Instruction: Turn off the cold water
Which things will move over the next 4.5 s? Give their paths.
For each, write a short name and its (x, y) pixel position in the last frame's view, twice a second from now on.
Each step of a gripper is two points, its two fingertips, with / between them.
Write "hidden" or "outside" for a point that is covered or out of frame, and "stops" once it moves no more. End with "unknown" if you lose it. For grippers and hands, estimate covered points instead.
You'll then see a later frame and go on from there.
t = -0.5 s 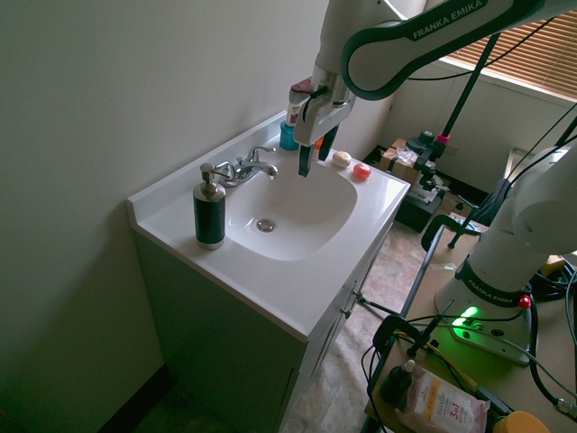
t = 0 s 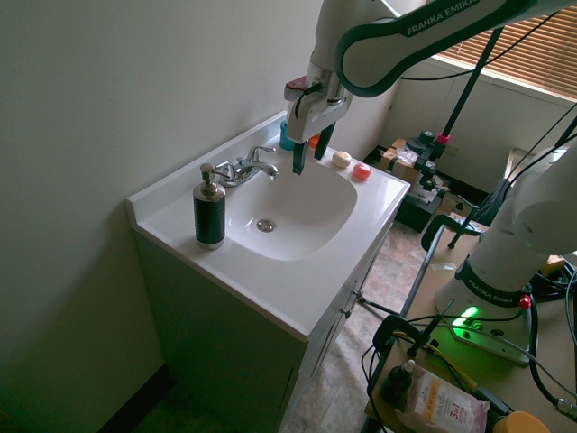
robot gripper: (297, 174)/(317, 160) (279, 166)/(300, 154) (262, 157)/(283, 148) (260, 160)/(274, 154) (264, 161)/(270, 159) (268, 161)/(271, 160) (268, 157)/(271, 157) (267, 153)/(270, 152) (272, 154)/(275, 153) (280, 159)/(283, 158)

